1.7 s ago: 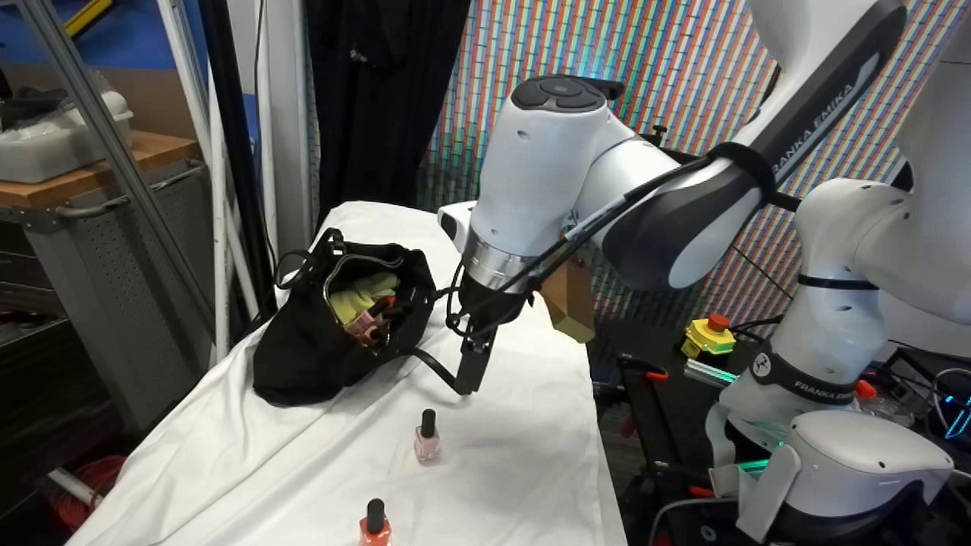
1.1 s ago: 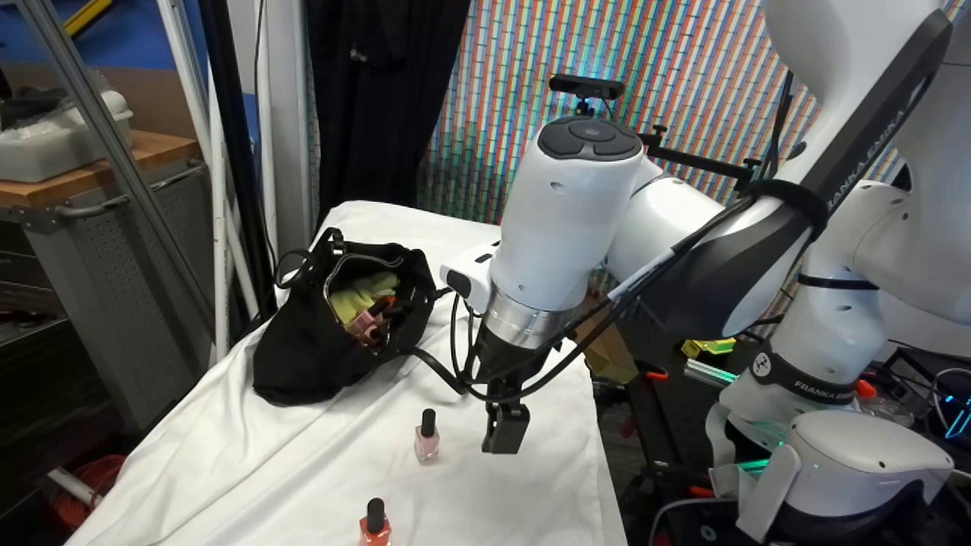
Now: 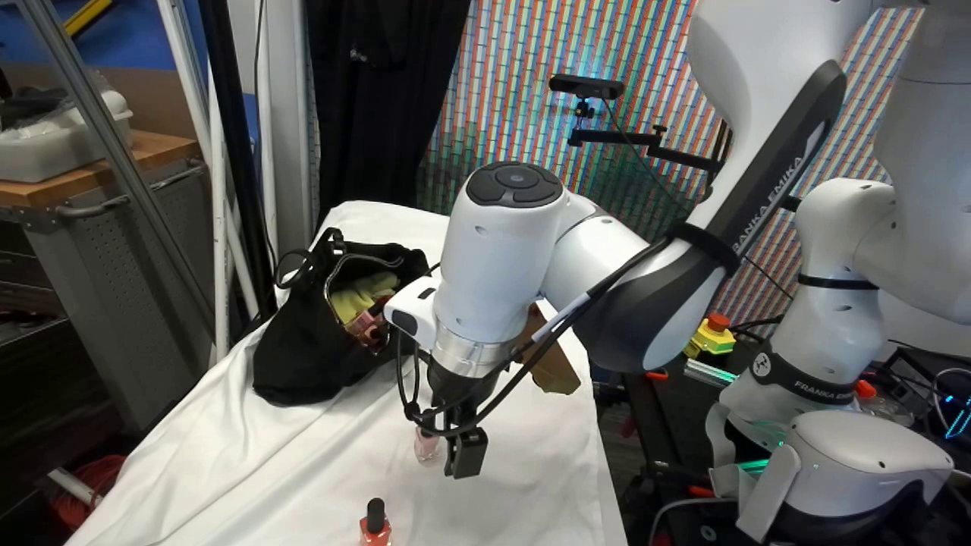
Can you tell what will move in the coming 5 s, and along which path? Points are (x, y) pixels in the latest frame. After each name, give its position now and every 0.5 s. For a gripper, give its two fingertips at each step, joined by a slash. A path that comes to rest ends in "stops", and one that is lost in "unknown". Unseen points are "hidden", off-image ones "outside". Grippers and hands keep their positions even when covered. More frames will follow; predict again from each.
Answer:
pink nail polish bottle: (428, 437) (428, 437) (428, 437) (428, 437) (428, 437) (427, 438) (427, 438) (421, 416) (413, 379) (405, 342) (395, 324)
gripper: (438, 406)/(453, 469) (425, 404)/(441, 464) (423, 408)/(447, 466) (421, 412)/(447, 467) (419, 417)/(444, 471) (416, 414)/(440, 468) (421, 428)/(434, 458) (421, 431)/(431, 454) (417, 410)/(425, 434) (411, 352)/(415, 374) (409, 300)/(408, 320)

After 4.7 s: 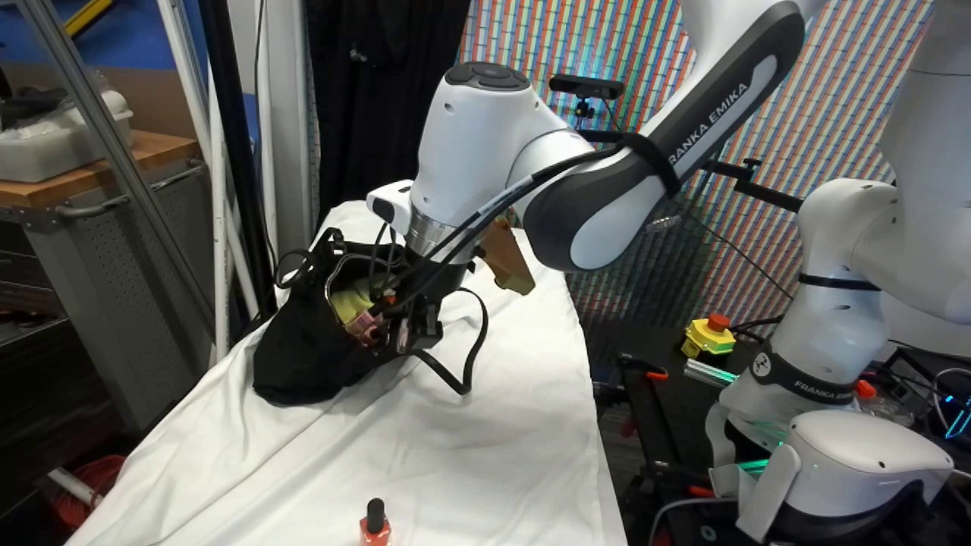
pink nail polish bottle: (402, 329) (391, 321) (379, 314) (369, 307) (368, 313) (367, 322) stops
gripper: (409, 330)/(412, 352) (408, 292)/(405, 311) (393, 289)/(387, 307) (377, 298)/(369, 315) (365, 305)/(356, 322) (368, 294)/(349, 328) (384, 290)/(364, 330) (434, 294)/(420, 335) (470, 320)/(465, 368) (483, 369)/(487, 430) (477, 420)/(487, 495)

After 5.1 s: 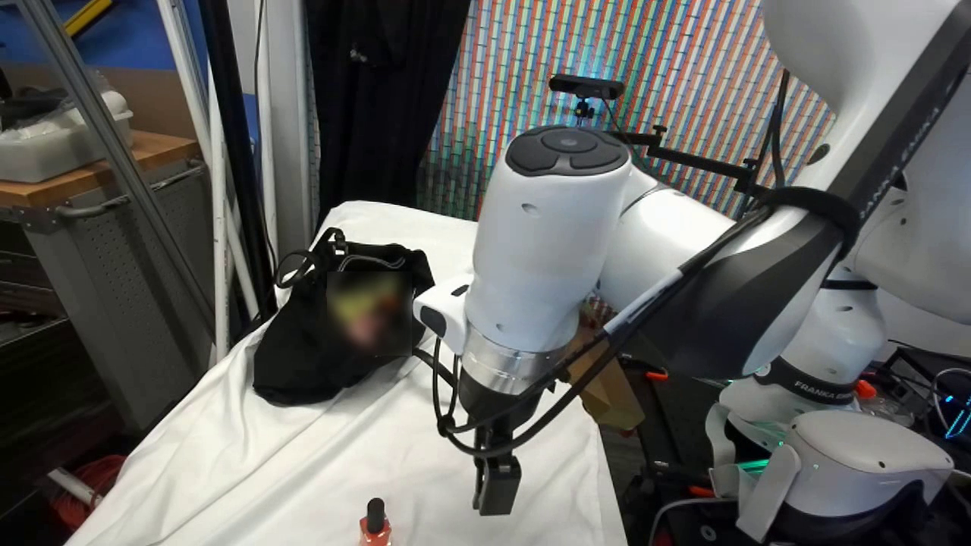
gripper: (473, 425)/(481, 501) (433, 457)/(404, 539) (420, 477)/outside (424, 475)/(359, 536) (422, 483)/(357, 540) (412, 486)/(345, 541) (403, 493)/outside (401, 496)/outside (395, 496)/outside (391, 493)/(320, 544) (392, 497)/outside

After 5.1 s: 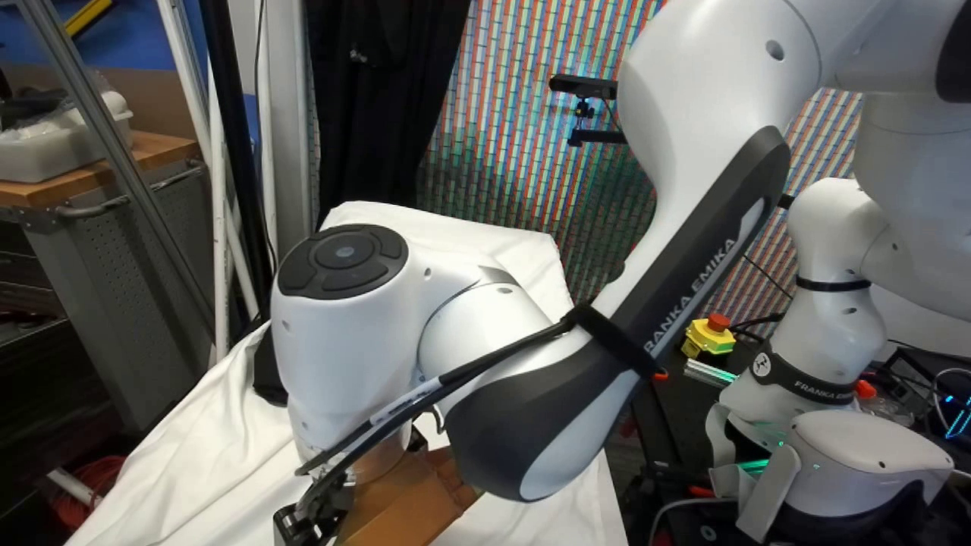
gripper: (394, 494)/outside (409, 487)/(341, 543) (421, 490)/outside (424, 493)/outside (422, 494)/outside (412, 499)/outside (403, 499)/outside (402, 500)/outside (395, 502)/outside (393, 502)/outside (380, 516)/outside

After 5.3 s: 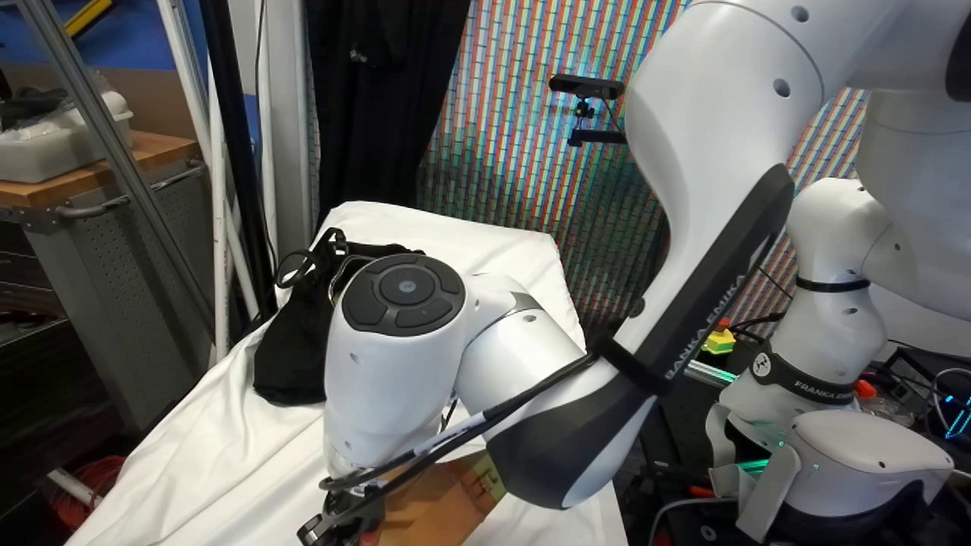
red-orange nail polish bottle: (375, 529) (380, 502) (386, 458) (390, 379) (383, 341) (376, 303) (368, 284) (372, 317) (373, 327) stops
gripper: (376, 517)/(348, 542) (381, 511)/(354, 537) (388, 451)/(364, 473) (396, 366)/(373, 381) (395, 310)/(373, 321) (385, 287)/(365, 296) (371, 285)/(351, 294) (371, 282)/(339, 296) (381, 282)/(337, 305) (421, 293)/(384, 323) (470, 329)/(448, 373)

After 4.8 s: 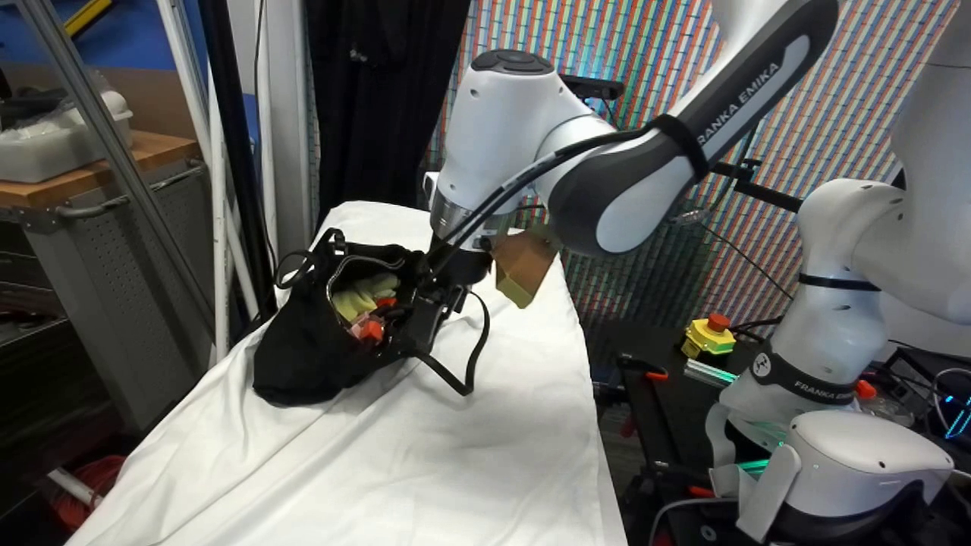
gripper: (451, 309)/(423, 346) (491, 367)/(481, 424) (507, 420)/(509, 498) (498, 490)/outside outside outside outside outside outside outside outside

